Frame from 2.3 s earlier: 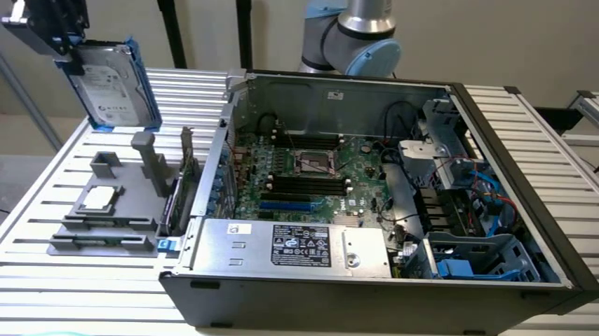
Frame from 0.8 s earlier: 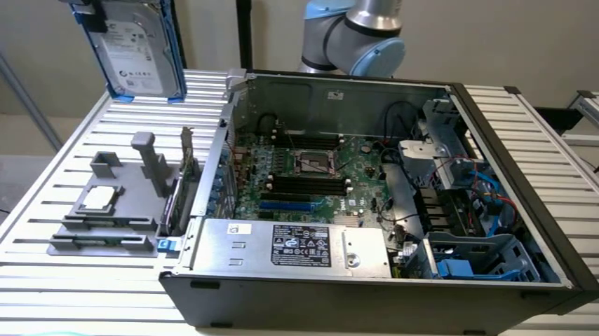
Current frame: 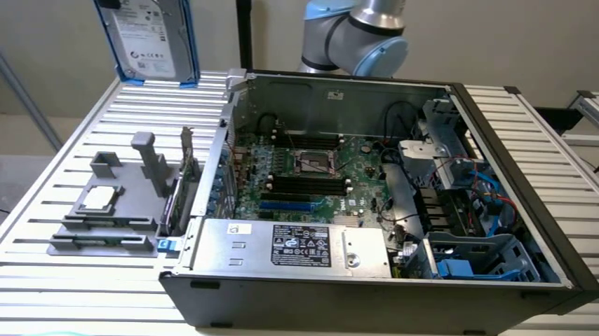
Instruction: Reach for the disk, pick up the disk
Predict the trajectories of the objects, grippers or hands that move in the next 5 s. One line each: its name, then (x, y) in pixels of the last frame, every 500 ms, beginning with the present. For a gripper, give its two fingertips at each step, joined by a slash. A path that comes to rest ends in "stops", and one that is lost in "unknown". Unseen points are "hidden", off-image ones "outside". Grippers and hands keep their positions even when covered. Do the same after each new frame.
hard drive in blue caddy: (146, 26) (161, 22) (176, 18) (191, 14) (206, 12) (226, 14) (246, 17) (265, 20) (283, 25) (302, 29) (320, 33)

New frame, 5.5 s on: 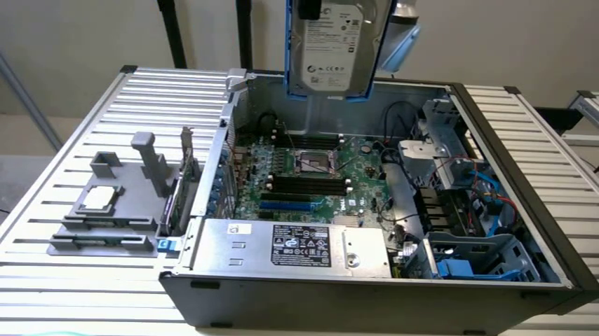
hard drive in blue caddy: (339, 37) (355, 43) (372, 50) (389, 56) (409, 63) (428, 70) (446, 78) (465, 87) (486, 97) (509, 106) (531, 118)
robot gripper: (309, 17)/(309, 12) (324, 24)/(323, 19) (338, 30)/(338, 25) (356, 37)/(355, 32) (378, 45)/(376, 39) (399, 52)/(397, 47) (421, 61)/(418, 55) (442, 70)/(438, 64) (462, 82)/(458, 75) (484, 93)/(480, 87) (507, 106)/(502, 99)

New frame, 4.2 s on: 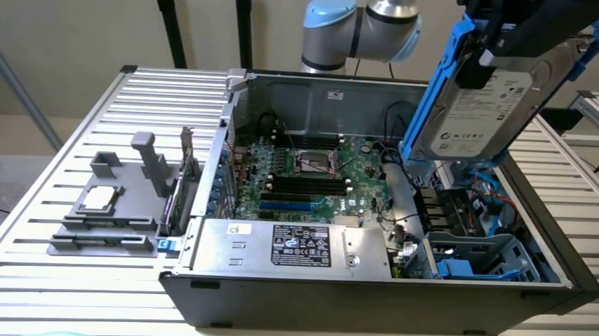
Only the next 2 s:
hard drive in blue caddy: (494, 101) (518, 111) (540, 122) (558, 132) (568, 137)
robot gripper: (470, 86)/(466, 79) (493, 98)/(489, 92) (516, 111)/(511, 105) (535, 120)/(530, 114) (547, 126)/(541, 119)

